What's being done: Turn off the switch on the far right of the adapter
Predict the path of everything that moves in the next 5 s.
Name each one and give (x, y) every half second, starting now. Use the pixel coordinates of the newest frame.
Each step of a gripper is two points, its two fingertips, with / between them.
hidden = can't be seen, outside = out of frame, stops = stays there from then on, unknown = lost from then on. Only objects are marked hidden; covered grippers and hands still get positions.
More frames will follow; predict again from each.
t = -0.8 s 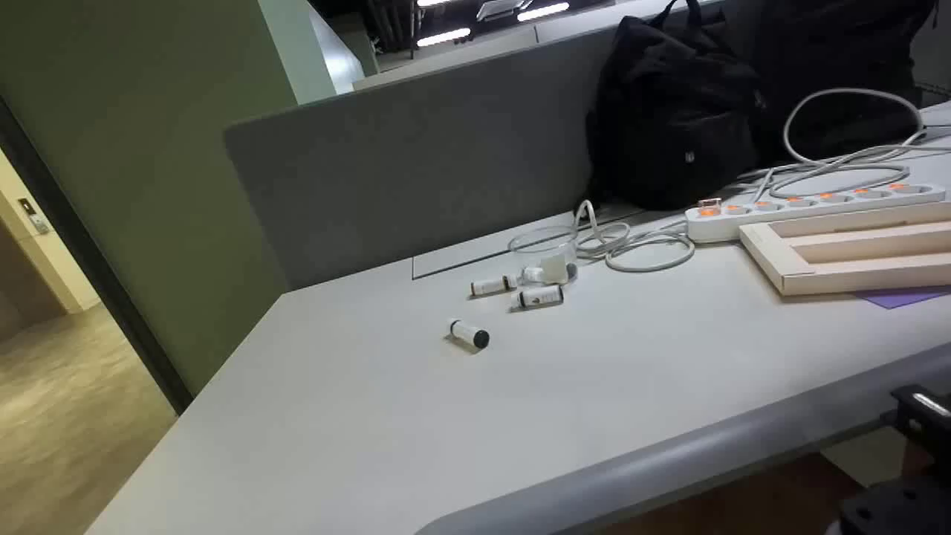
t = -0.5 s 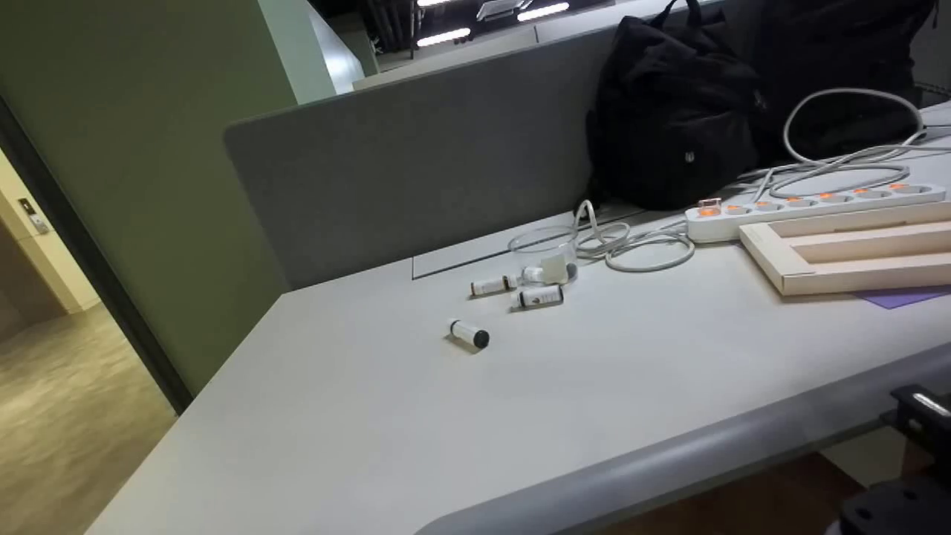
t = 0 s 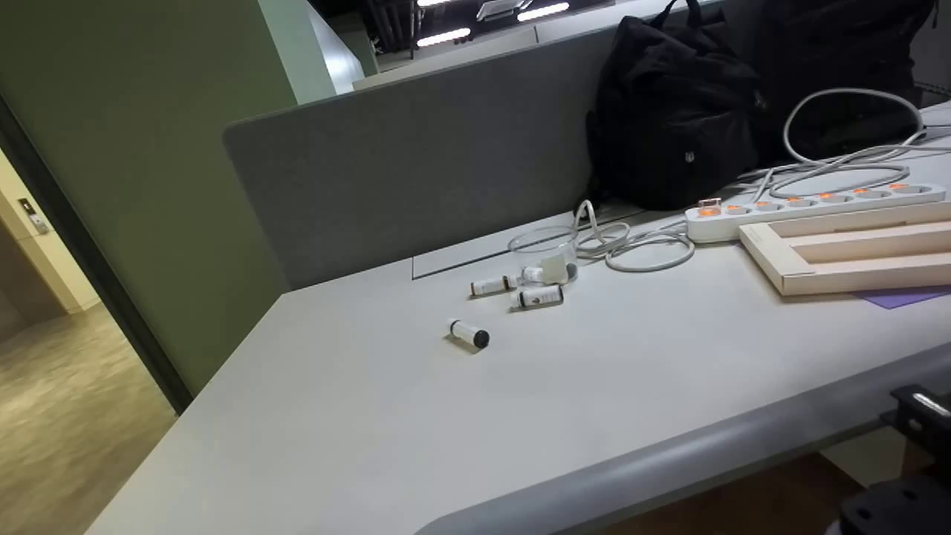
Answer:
black robot gripper: outside outside (874, 73)/(917, 67) (903, 78)/(928, 74) (918, 81)/(927, 81) (914, 97)/(921, 98) (909, 123)/(915, 124) (896, 151)/(902, 153) (887, 169)/(893, 170) (889, 179)/(895, 181) (894, 183)/(900, 184)

